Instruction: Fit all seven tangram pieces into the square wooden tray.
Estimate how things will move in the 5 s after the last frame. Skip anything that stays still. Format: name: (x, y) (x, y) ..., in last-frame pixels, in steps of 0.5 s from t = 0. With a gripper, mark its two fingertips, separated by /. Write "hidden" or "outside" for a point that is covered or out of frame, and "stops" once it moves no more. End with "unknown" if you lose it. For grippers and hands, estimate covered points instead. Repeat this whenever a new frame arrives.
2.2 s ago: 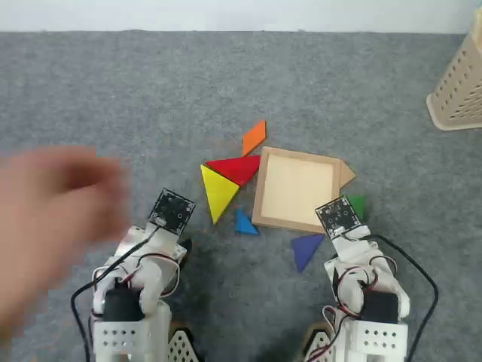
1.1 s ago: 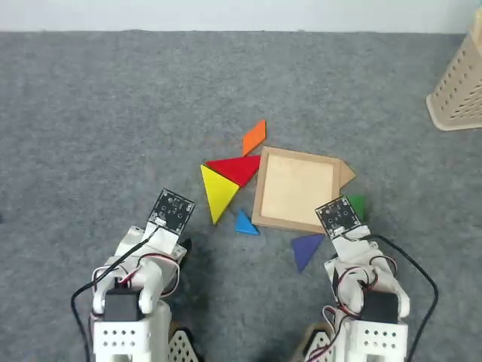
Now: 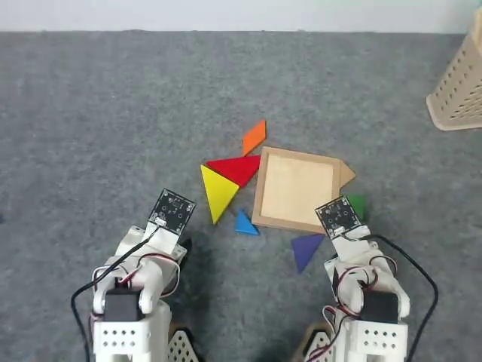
small tan triangle: (346, 174) (346, 174) (346, 174) (346, 174) (346, 174) (346, 174) (346, 174) (346, 174) (351, 176) (354, 177) (355, 178)
right gripper: (335, 243)/(341, 240) (335, 243)/(341, 240) (335, 243)/(341, 240) (342, 231)/(350, 229) (328, 213)/(336, 210) (300, 190)/(308, 186) (272, 168)/(279, 162) (266, 163)/(273, 157) (272, 163)/(279, 157) (272, 170)/(279, 163) (264, 173)/(266, 165)

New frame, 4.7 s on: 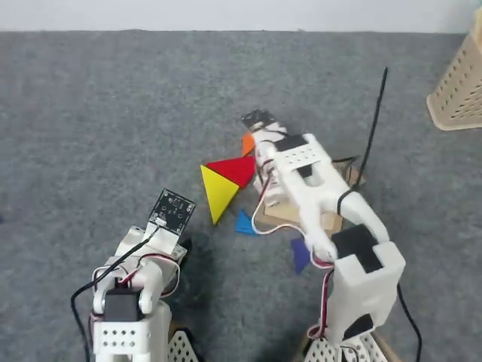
large yellow triangle: (218, 192) (218, 192) (218, 192) (218, 192) (216, 189) (215, 191) (213, 192) (197, 200) (183, 207) stops
orange parallelogram: (254, 138) (254, 138) (254, 138) (254, 138) (254, 138) (257, 140) (261, 141) hidden hidden (264, 143) (267, 142)
right gripper: (269, 174)/(276, 167) (260, 172)/(260, 164) (252, 170)/(245, 160) (246, 181)/(227, 169) (243, 179)/(225, 162) (242, 177)/(226, 160) (241, 176)/(227, 157) (241, 174)/(229, 153) (245, 174)/(230, 149) (224, 167)/(217, 144) (227, 174)/(223, 149)

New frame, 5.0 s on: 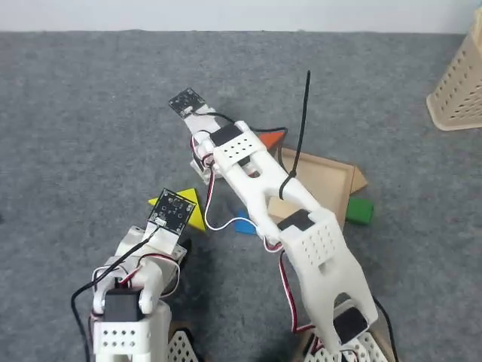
square wooden tray: (307, 193) (307, 193) (307, 193) (307, 193) (308, 193) (308, 193) (308, 193) (308, 193) (306, 192) (301, 193) (295, 196)
large red triangle: (231, 161) (231, 161) (234, 162) (277, 169) (311, 175) (311, 173) (312, 171) (313, 170) (309, 170) (301, 170) (292, 172)
right gripper: (227, 174)/(223, 149) (227, 172)/(227, 151) (232, 171)/(233, 149) (275, 177)/(270, 156) (310, 181)/(301, 160) (314, 182)/(309, 160) (322, 177)/(322, 157) (336, 173)/(341, 158) (341, 173)/(349, 161) (340, 170)/(347, 160) (347, 183)/(354, 175)

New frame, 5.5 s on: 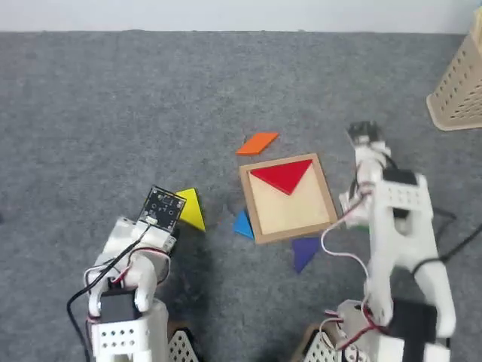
large yellow triangle: (183, 207) (183, 207) (183, 207) (186, 206) (198, 198) (206, 189) (204, 187) (224, 186) (250, 194) (267, 201) (266, 201)
left gripper: (177, 233)/(169, 231) (187, 223)/(164, 226) (196, 214)/(159, 221) (207, 205)/(159, 213) (224, 201)/(181, 193) (231, 195)/(194, 182) (229, 191)/(193, 179) (250, 189)/(213, 178) (277, 197)/(238, 185) (295, 201)/(252, 190) (283, 195)/(240, 186)
right gripper: (354, 195)/(361, 189) (357, 206)/(364, 200) (360, 216)/(367, 211) (362, 224)/(370, 220) stops

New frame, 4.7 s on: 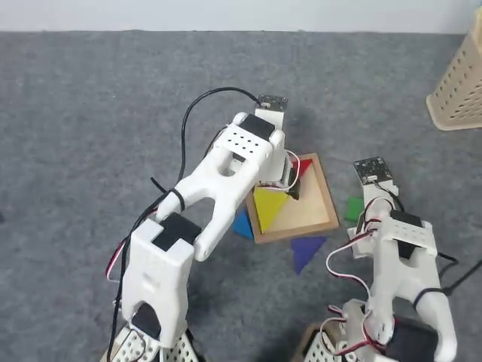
square wooden tray: (289, 198) (289, 198) (290, 198) (289, 198) (289, 198) (282, 195) (270, 190) (268, 191) stops
large yellow triangle: (267, 201) (266, 201) (266, 200) (266, 200) (266, 201) (260, 193) (251, 182) (248, 181) stops
small blue triangle: (243, 226) (243, 226) (243, 226) (243, 226) (243, 227) (234, 227) (219, 227) stops
left gripper: (297, 199)/(252, 189) (274, 193)/(231, 184) (243, 183)/(201, 175) (253, 187)/(211, 174) (269, 210)/(232, 192) (259, 224)/(224, 204) (245, 200)/(211, 181) (254, 166)/(222, 147) (262, 140)/(233, 120) (271, 148)/(243, 126) (262, 144)/(248, 128)

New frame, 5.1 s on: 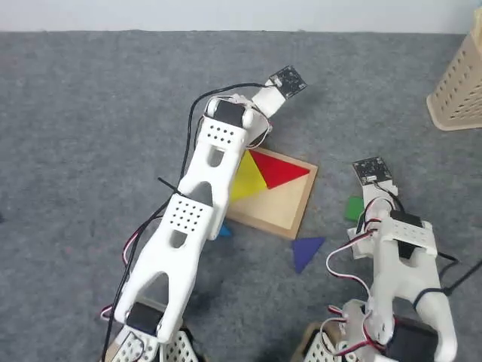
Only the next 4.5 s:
large yellow triangle: (246, 180) (246, 180) (246, 180) (246, 181) (245, 187) stops
orange parallelogram: hidden (252, 130) (249, 130) (249, 131) (232, 141) (204, 151) (192, 154) (189, 155) (184, 158) (182, 160)
left gripper: (260, 143)/(249, 128) (257, 132)/(241, 120) (262, 130)/(234, 117) (258, 139)/(236, 123) (238, 148)/(224, 136) (202, 167)/(192, 152) (199, 157)/(176, 144) (209, 154)/(174, 144) (200, 161)/(173, 152) (190, 160)/(173, 153)

